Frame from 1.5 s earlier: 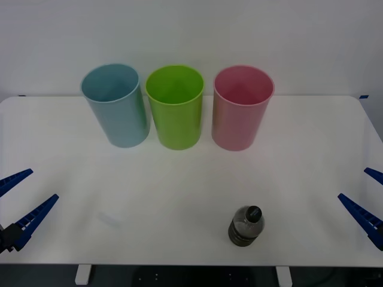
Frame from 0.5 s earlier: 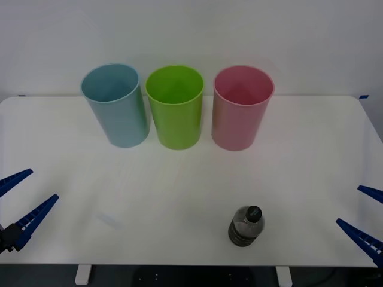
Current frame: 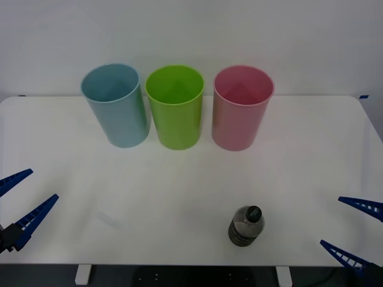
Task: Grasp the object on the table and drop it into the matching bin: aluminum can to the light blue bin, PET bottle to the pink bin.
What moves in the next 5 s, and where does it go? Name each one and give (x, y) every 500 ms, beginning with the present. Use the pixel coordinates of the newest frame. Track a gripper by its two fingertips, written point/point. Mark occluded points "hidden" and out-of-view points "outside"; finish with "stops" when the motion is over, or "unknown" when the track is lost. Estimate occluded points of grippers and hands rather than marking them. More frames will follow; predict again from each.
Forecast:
PET bottle with dark drink and black cap: (246, 226) (246, 226) (246, 226) (246, 226) (246, 226) (246, 226) (246, 226) (247, 224) (248, 220) (250, 206) (259, 181)
robot's right gripper: (325, 240)/(341, 201) (310, 249)/(322, 207) (292, 247)/(302, 207) (276, 245)/(286, 206) (259, 248)/(269, 209) (244, 247)/(254, 207) (232, 243)/(244, 205) (232, 236)/(241, 208) (235, 222)/(238, 215) (236, 208)/(239, 201) (244, 181)/(248, 175)

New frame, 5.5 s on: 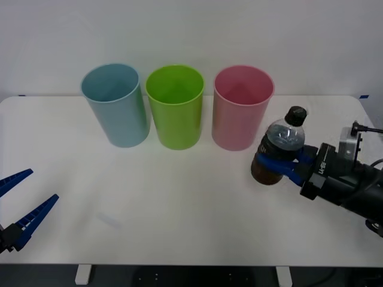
PET bottle with dark drink and black cap: (279, 147) (295, 101) (299, 59) (290, 41) (273, 41) (255, 42) (250, 41) (243, 97) hidden hidden hidden
robot's right gripper: (263, 147)/(266, 142) (275, 101)/(280, 96) (277, 61)/(284, 56) (273, 43)/(279, 39) (259, 44)/(265, 41) (241, 45)/(246, 42) (234, 47)/(246, 40) (229, 47)/(256, 31) (243, 56)/(268, 38) (260, 79)/(285, 56) (284, 119)/(304, 87)

